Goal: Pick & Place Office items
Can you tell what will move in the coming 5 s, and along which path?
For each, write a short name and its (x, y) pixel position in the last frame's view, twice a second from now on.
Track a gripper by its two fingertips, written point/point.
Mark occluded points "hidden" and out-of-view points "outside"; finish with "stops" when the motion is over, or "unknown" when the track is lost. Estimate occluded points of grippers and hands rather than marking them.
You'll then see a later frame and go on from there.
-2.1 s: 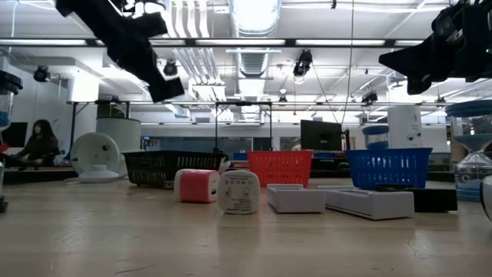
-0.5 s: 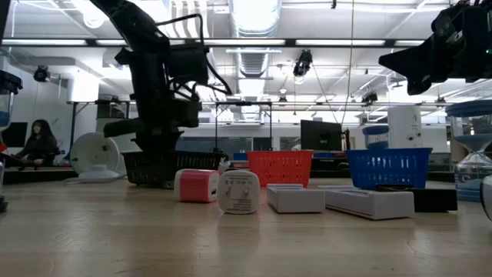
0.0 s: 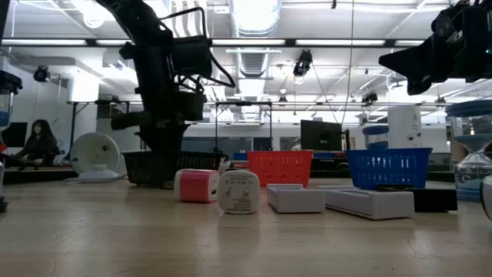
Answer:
robot's left gripper: (180, 157)/(172, 161) (174, 115)/(166, 116) (173, 33)/(171, 31) outside (143, 14)/(143, 14) (136, 37)/(135, 37) (133, 53)/(133, 53) (134, 58)/(133, 57) (134, 57)/(133, 56) (134, 66)/(133, 66) (134, 72)/(133, 71)
robot's right gripper: (379, 61)/(379, 61) (379, 61)/(379, 61) (379, 61)/(379, 61) (379, 62)/(379, 62) (379, 64)/(379, 64) (379, 63)/(379, 63) (379, 63)/(379, 63) (379, 60)/(379, 60) (374, 2)/(374, 2) outside outside

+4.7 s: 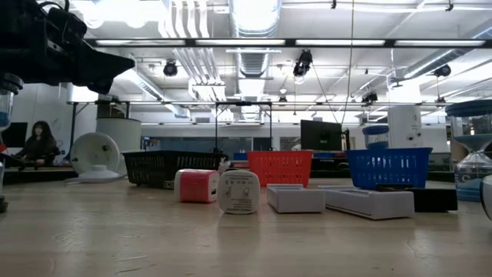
rounded silver and white object: (488, 198) (488, 198) (488, 198) (488, 198) (490, 198) (476, 159) (439, 61) hidden hidden hidden hidden
robot's right gripper: outside outside/(409, 16) outside/(472, 90) outside/(482, 154) outside/(483, 203) outside outside outside outside outside outside/(400, 2)

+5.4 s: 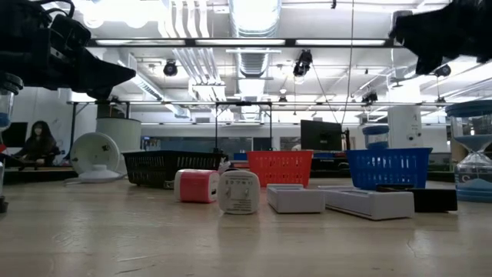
rounded silver and white object: (404, 25) (403, 28) (402, 29) (401, 24) hidden hidden hidden hidden (275, 140) hidden hidden
robot's right gripper: (394, 25)/(389, 33) (393, 30)/(388, 38) (393, 31)/(388, 39) (393, 5)/(390, 13) outside outside (290, 52)/(291, 56) (277, 115)/(279, 117) (276, 152)/(277, 154) (277, 173)/(279, 173) (278, 175)/(279, 176)

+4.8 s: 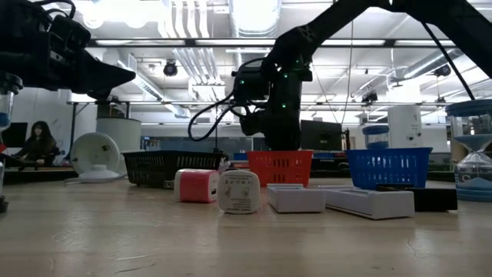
robot's right gripper: (278, 176)/(280, 177) (278, 175)/(279, 176) (277, 158)/(278, 160) (278, 57)/(279, 66) outside outside outside (381, 19)/(381, 19) (381, 45)/(381, 45) stops

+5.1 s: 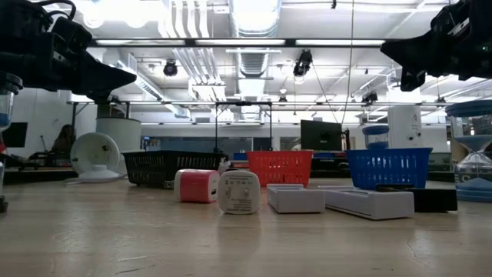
blue hourglass: (474, 152) (474, 152) (474, 152) (474, 152) (474, 152) (474, 152) (474, 152) (474, 152) (480, 152) (475, 151) (460, 122)
robot's right gripper: (380, 48)/(380, 48) (380, 46)/(380, 46) (383, 33)/(383, 33) (395, 24)/(388, 37) (442, 25)/(420, 44) (484, 67)/(440, 79) outside/(449, 103) outside/(455, 121) outside/(466, 128) outside/(454, 123) outside/(456, 114)

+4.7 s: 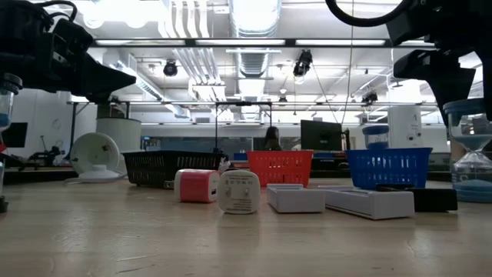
blue hourglass: (473, 151) (452, 102) (397, 27) (401, 42) (405, 58) (408, 72) (407, 59) (405, 32) (409, 47) (408, 81) (393, 109)
robot's right gripper: outside/(456, 124) (472, 64)/(438, 80) outside/(402, 16) outside/(409, 22) (435, 36)/(417, 57) (432, 66)/(417, 86) (432, 36)/(415, 58) (426, 10)/(413, 29) (422, 26)/(414, 38) (416, 68)/(407, 75) (395, 91)/(387, 94)

